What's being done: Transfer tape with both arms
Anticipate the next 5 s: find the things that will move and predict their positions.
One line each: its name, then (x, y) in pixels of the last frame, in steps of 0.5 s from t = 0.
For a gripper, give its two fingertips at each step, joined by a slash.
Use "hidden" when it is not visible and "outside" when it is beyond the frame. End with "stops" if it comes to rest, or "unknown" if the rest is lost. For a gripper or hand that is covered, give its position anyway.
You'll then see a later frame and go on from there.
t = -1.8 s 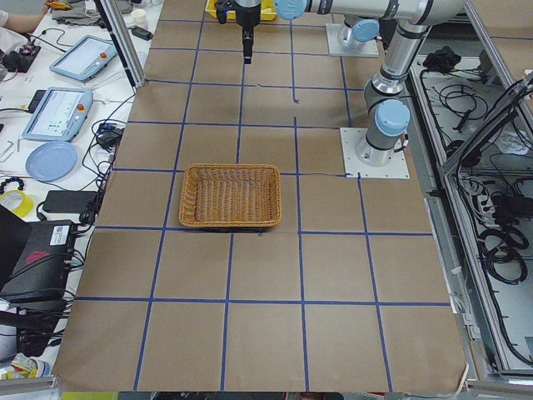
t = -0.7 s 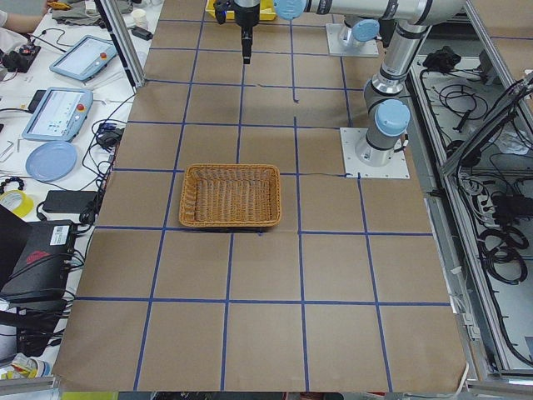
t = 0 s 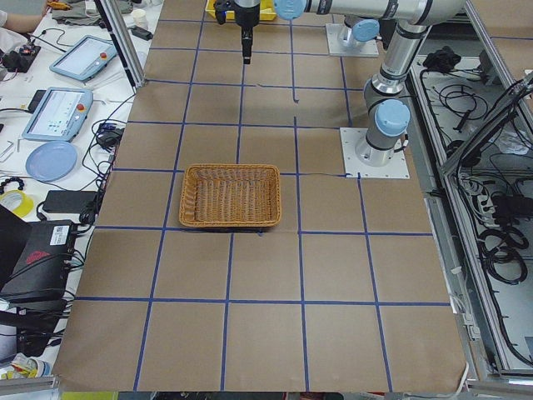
robot's right gripper: outside outside outside outside outside outside outside (251, 0)/outside (250, 2)/(246, 1) outside outside

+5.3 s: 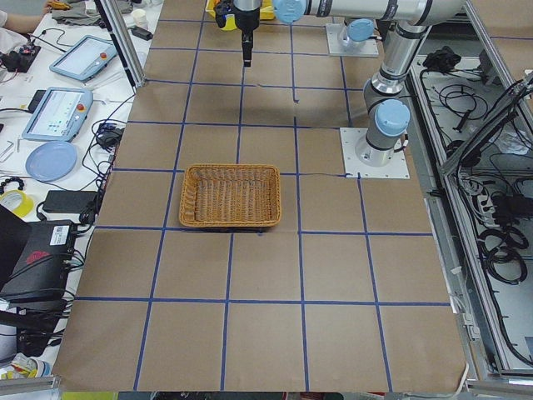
yellow tape roll: (228, 22) (230, 54) (240, 71) (253, 77) (263, 79) (272, 81) stops
robot's left gripper: (248, 67)/(248, 51) (248, 68)/(248, 51) (247, 67)/(247, 51) (247, 67)/(247, 51) (246, 68)/(246, 51) (245, 68)/(245, 51) (242, 68)/(242, 51) (242, 68)/(242, 51) (250, 70)/(248, 54) (263, 81)/(262, 66) (268, 87)/(268, 74)
robot's right gripper: (226, 15)/(224, 13) (224, 49)/(223, 46) (245, 71)/(244, 69) (267, 73)/(266, 70) (268, 74)/(265, 70) (253, 57)/(249, 46) (239, 8)/outside outside stops

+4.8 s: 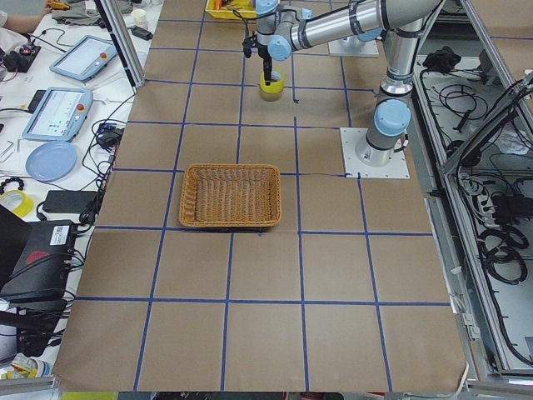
yellow tape roll: (272, 81) (272, 81) (270, 80) (264, 76) (252, 84) (231, 110) (228, 138) (225, 167) (224, 183) (223, 188) (223, 193)
robot's left gripper: (268, 86)/(268, 72) (269, 90)/(270, 76) (271, 93)/(272, 80) (269, 88)/(270, 84) (251, 85)/(252, 81) (228, 119)/(229, 115) (216, 156)/(217, 151) (219, 187)/(221, 182) (220, 202)/(221, 196) (212, 205)/(218, 185) (203, 155)/(211, 135)

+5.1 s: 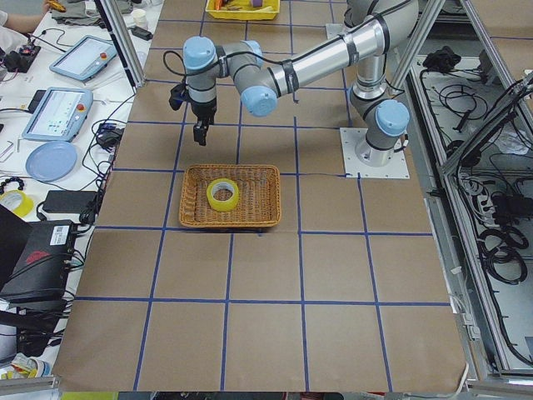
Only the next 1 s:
robot's left gripper: (205, 139)/(212, 119) (230, 80)/(232, 64) (248, 63)/(251, 47)

